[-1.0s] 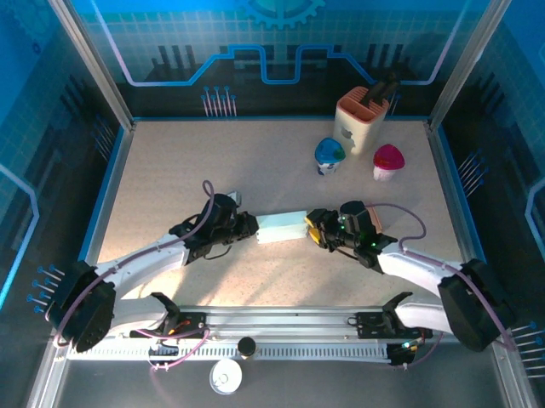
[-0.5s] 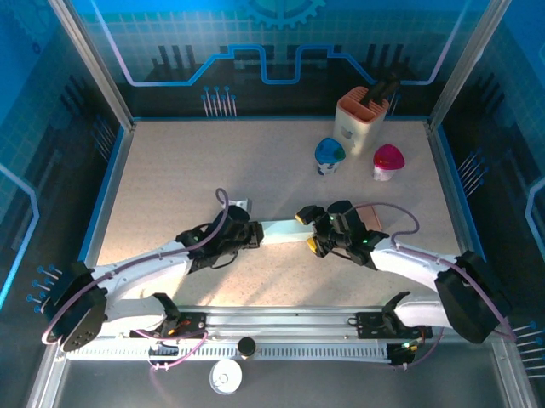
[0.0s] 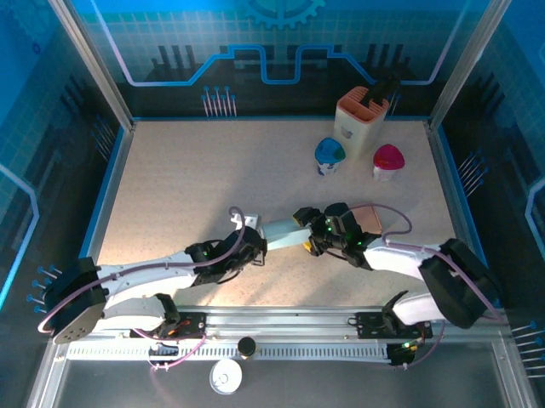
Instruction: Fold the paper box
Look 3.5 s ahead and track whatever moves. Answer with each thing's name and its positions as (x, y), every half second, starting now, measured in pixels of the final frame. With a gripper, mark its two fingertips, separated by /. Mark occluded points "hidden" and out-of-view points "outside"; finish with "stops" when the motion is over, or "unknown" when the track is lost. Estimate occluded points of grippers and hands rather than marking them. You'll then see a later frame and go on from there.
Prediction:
robot's left gripper: (262, 243)/(263, 243) (256, 244)/(261, 244) (249, 236)/(257, 235) (208, 217)/(232, 208) (168, 219)/(195, 206) (162, 203)/(191, 196) (169, 200)/(197, 196) (173, 189)/(201, 187)
robot's right gripper: (294, 218)/(302, 238) (288, 226)/(297, 245) (298, 229)/(315, 249) (343, 200)/(371, 207) (371, 215)/(402, 219) (359, 196)/(389, 195) (359, 194)/(389, 192) (357, 185)/(387, 184)

